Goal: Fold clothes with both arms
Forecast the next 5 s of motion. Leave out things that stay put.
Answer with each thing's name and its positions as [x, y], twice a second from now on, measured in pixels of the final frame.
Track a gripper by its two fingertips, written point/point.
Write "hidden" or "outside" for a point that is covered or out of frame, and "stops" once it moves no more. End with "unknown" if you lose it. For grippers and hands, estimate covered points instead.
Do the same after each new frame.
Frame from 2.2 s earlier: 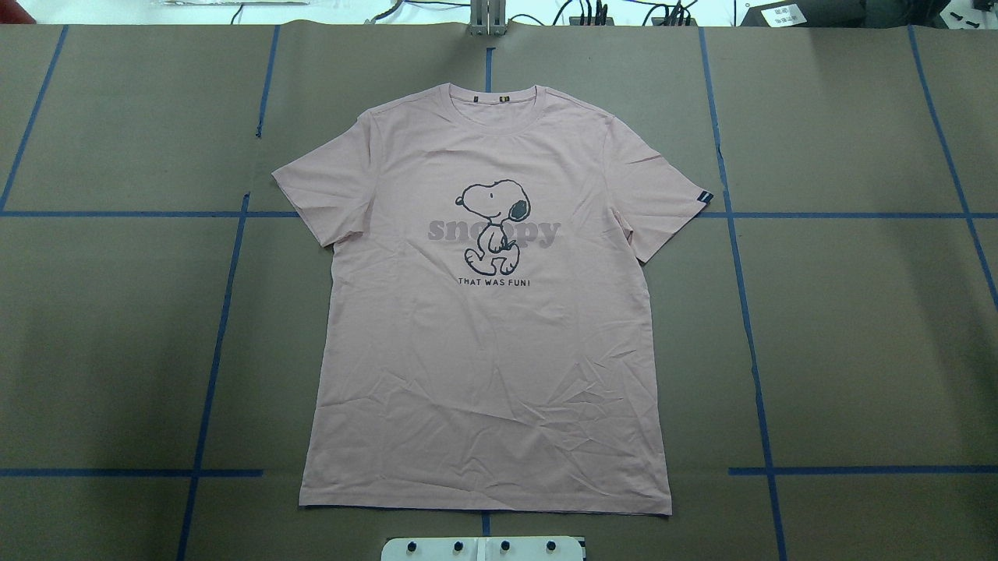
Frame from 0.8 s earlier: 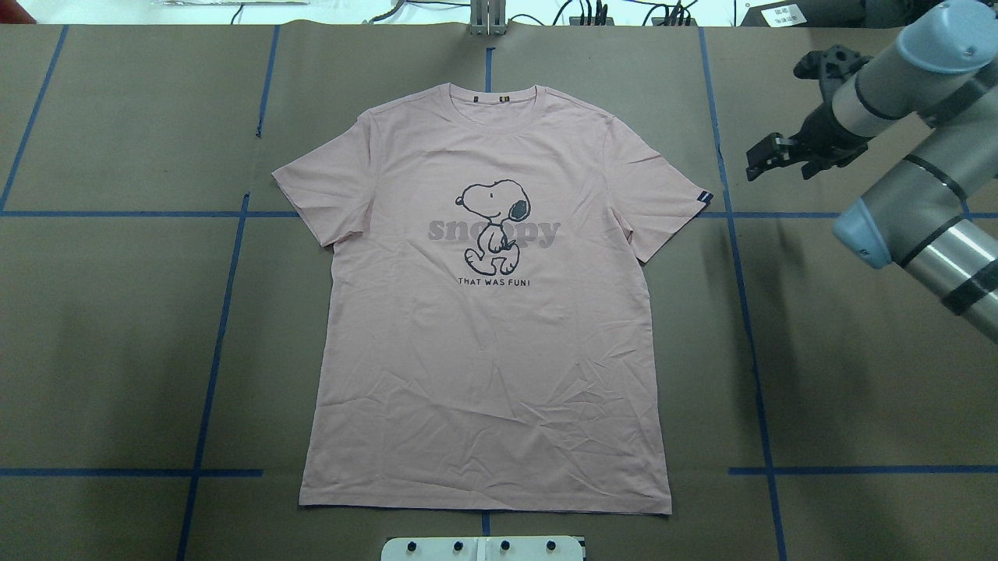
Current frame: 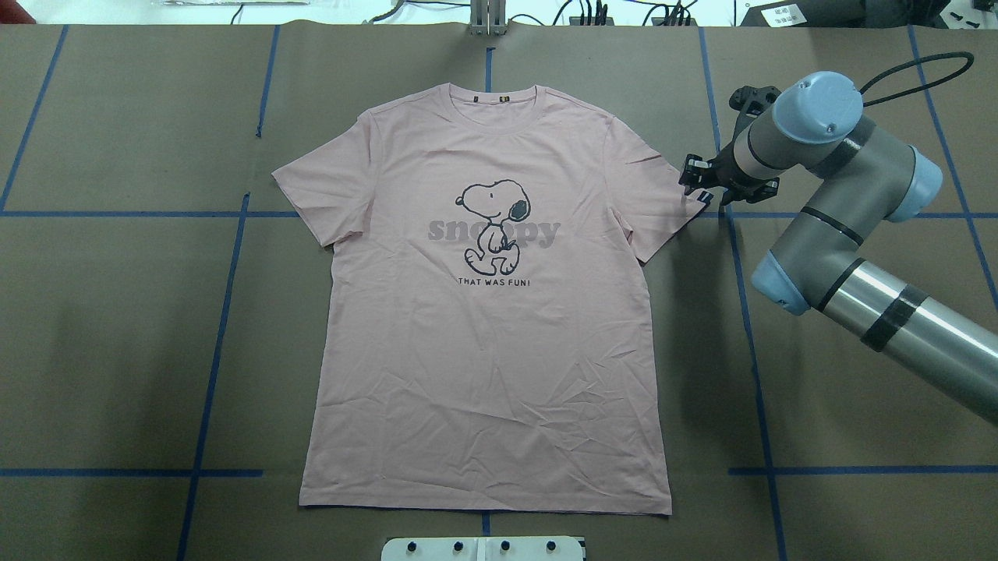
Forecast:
robot's left gripper: outside outside outside outside outside [161, 172]/[209, 173] [256, 155]/[304, 155] [266, 166]/[307, 167] [281, 172]/[300, 173] [332, 154]/[332, 154] [414, 145]/[414, 145]
robot's right gripper: [686, 191]/[721, 200] [696, 196]/[698, 197] [646, 177]/[647, 177] [564, 156]/[566, 156] [524, 147]/[558, 158] [599, 112]/[650, 126] [654, 111]/[706, 123] [654, 115]/[706, 127] [652, 119]/[704, 131] stops

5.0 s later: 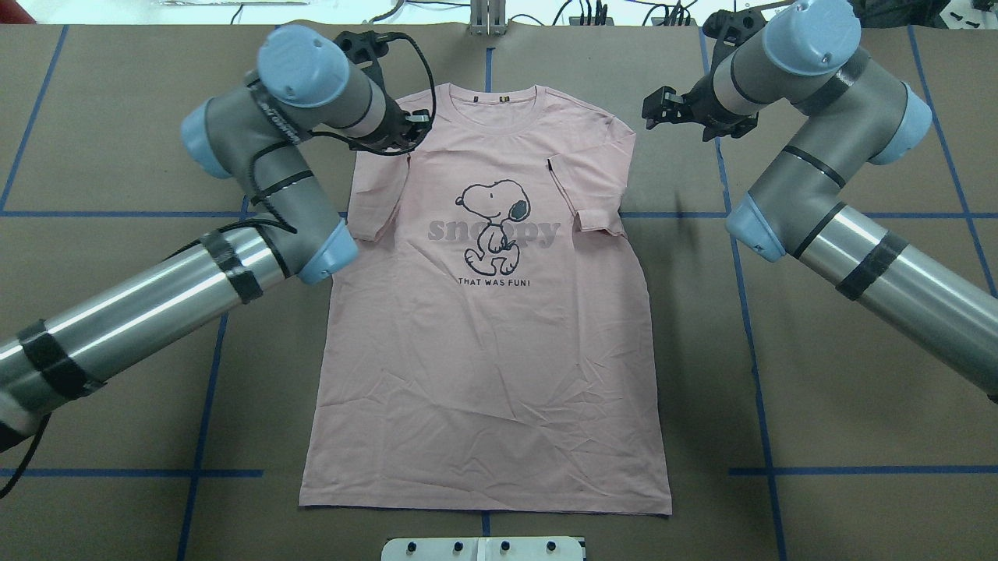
robot's left gripper: [407, 146]/[408, 146] [429, 136]/[443, 132] [387, 182]/[439, 165] [363, 180]/[413, 164] [357, 171]/[406, 156] stops
robot's right gripper: [650, 124]/[701, 136] [648, 125]/[700, 137] [605, 166]/[655, 187] [602, 300]/[655, 333] [624, 409]/[675, 445] [634, 462]/[681, 495] [642, 477]/[678, 502] [650, 494]/[677, 512] [656, 499]/[671, 509] [656, 504]/[656, 504] [657, 498]/[665, 504]

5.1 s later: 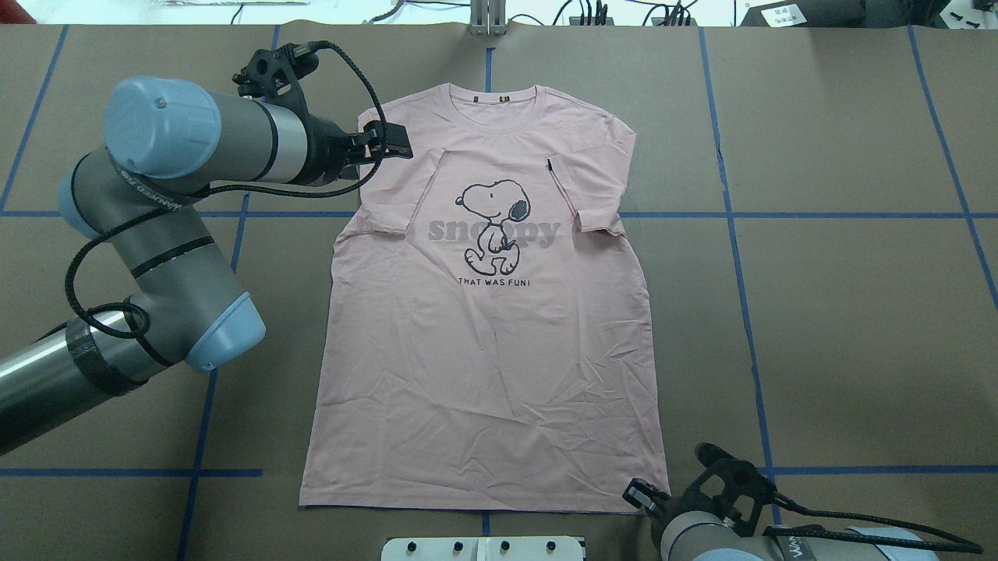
robot's left gripper: [359, 170]/[409, 150] [360, 171]/[410, 151] [360, 171]/[409, 151] [360, 171]/[410, 151] [356, 234]/[405, 211] [336, 390]/[388, 366] [293, 464]/[347, 436] [277, 487]/[328, 463] [282, 494]/[324, 475] [292, 494]/[318, 483] [292, 499]/[319, 487]
robot's right gripper: [653, 495]/[669, 506] [639, 485]/[687, 520] [644, 484]/[683, 513] [660, 496]/[661, 497] [657, 487]/[659, 488] [655, 478]/[656, 479] [649, 474]/[650, 475] [633, 478]/[634, 479] stops

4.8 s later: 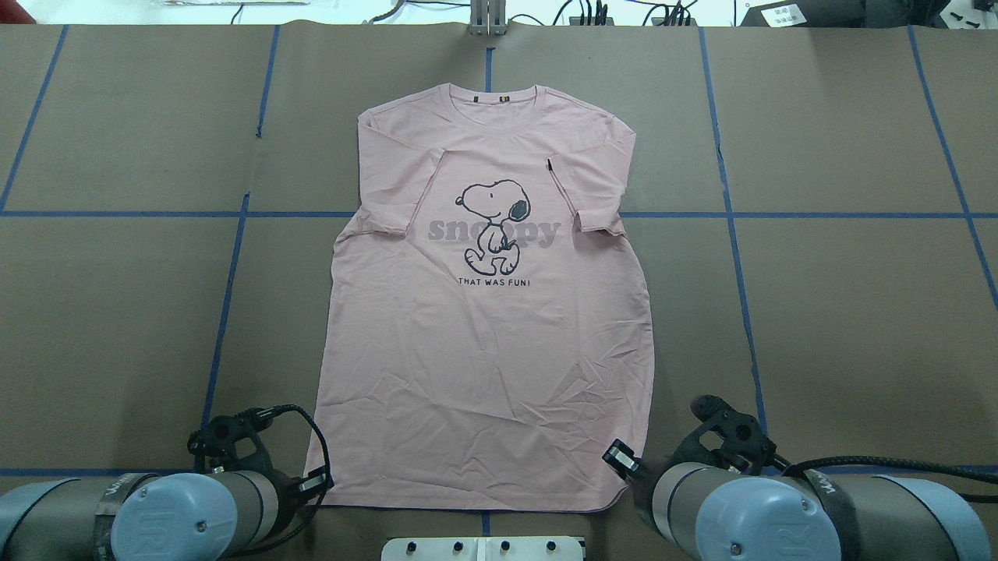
pink Snoopy T-shirt: [488, 307] [488, 307] [488, 307] [488, 306] [487, 297] [493, 247] [496, 210] [498, 192] stops
robot's left gripper: [292, 498]/[319, 486] [293, 501]/[319, 490] [305, 500]/[318, 494] [320, 496]/[321, 496] [311, 479]/[311, 479] [355, 302]/[355, 302] [349, 152]/[350, 152] [344, 116]/[345, 116] [331, 113]/[331, 113] [329, 117]/[331, 116] [321, 122]/[336, 117]
robot's right gripper: [629, 476]/[630, 477] [630, 475]/[631, 476] [630, 475]/[631, 476] [630, 474]/[631, 475] [634, 444]/[635, 445] [635, 299]/[636, 300] [669, 159]/[670, 159] [657, 110]/[658, 111] [642, 102]/[643, 102] [638, 123]/[639, 124] [634, 105]/[644, 110]

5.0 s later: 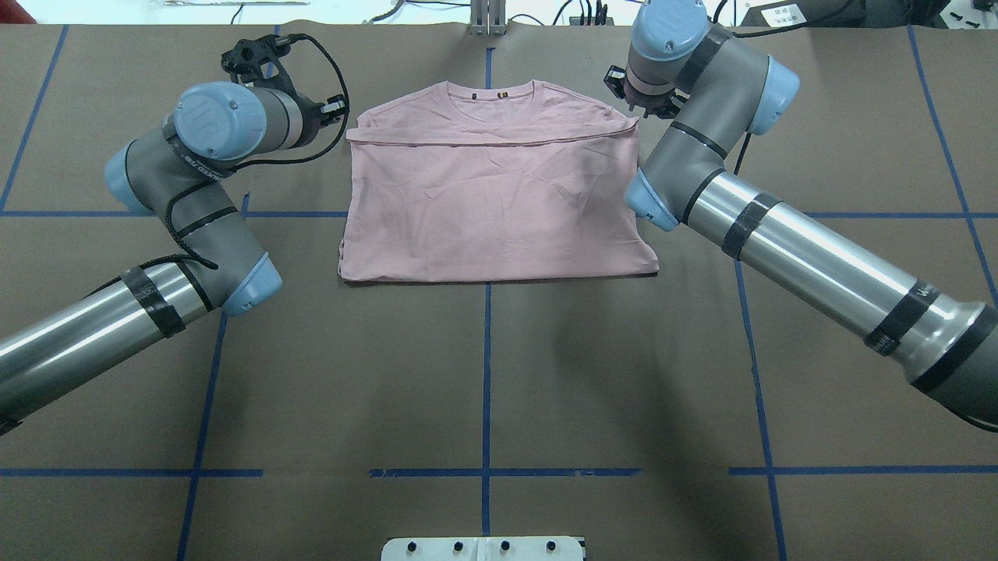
pink Snoopy T-shirt: [496, 189] [496, 189] [496, 189] [496, 189] [496, 189] [496, 189] [496, 189] [518, 215] [573, 282] [608, 380] [608, 386]
robot's left gripper: [322, 122]/[336, 117] [322, 121]/[337, 116] [325, 119]/[340, 113] [327, 119]/[344, 112] [328, 119]/[345, 112] [328, 119]/[344, 112] [327, 119]/[344, 112] [331, 116]/[347, 109] [361, 129]/[379, 120] [401, 174]/[420, 164] [394, 249]/[416, 236]
robot's right gripper: [636, 108]/[643, 111] [623, 113]/[647, 126] [630, 189]/[662, 209] [632, 211]/[664, 231] [633, 240]/[665, 260] [635, 250]/[659, 266] [644, 257]/[645, 257] [666, 276]/[667, 277] [697, 407]/[698, 408] outside [676, 465]/[729, 496]

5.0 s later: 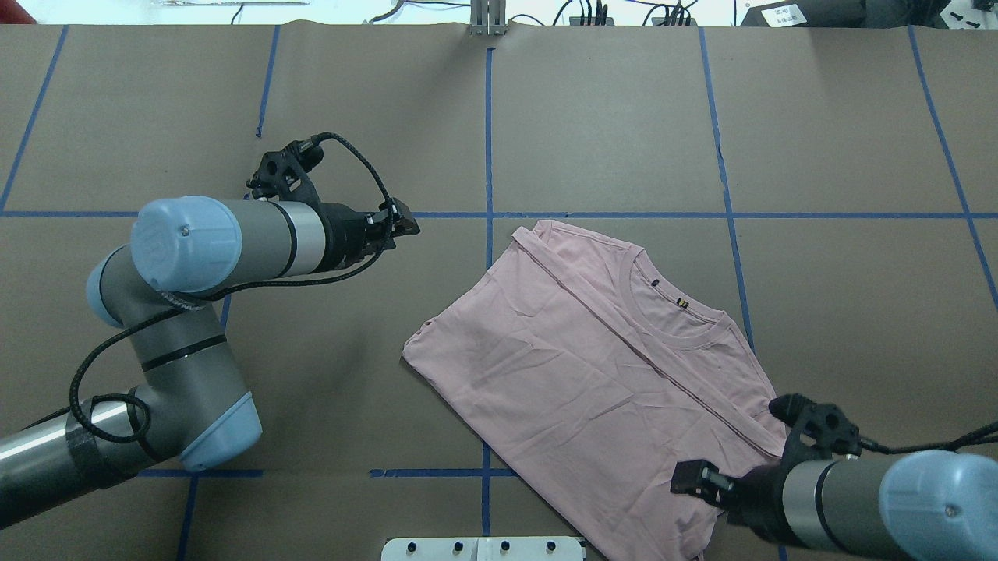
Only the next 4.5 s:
pink Snoopy T-shirt: [608, 386] [608, 386] [608, 386] [608, 386] [608, 386] [608, 386] [583, 360] [507, 296] [475, 254] [466, 243]
robot's left gripper: [395, 240]/[416, 227] [400, 327]/[430, 312] [404, 354]/[435, 340] [399, 358]/[430, 345] [405, 358]/[435, 345] [420, 342]/[425, 340] [401, 270]/[402, 270] [398, 129]/[398, 128] [377, 78]/[391, 73] [365, 93]/[388, 84]
robot's right gripper: [676, 483]/[725, 510] [711, 329]/[762, 370] [705, 306]/[754, 345] [695, 302]/[743, 341] [693, 302]/[741, 340] [692, 301]/[740, 340] [670, 289]/[717, 329] [654, 277]/[700, 319] [627, 266]/[671, 309] [549, 280]/[592, 323]

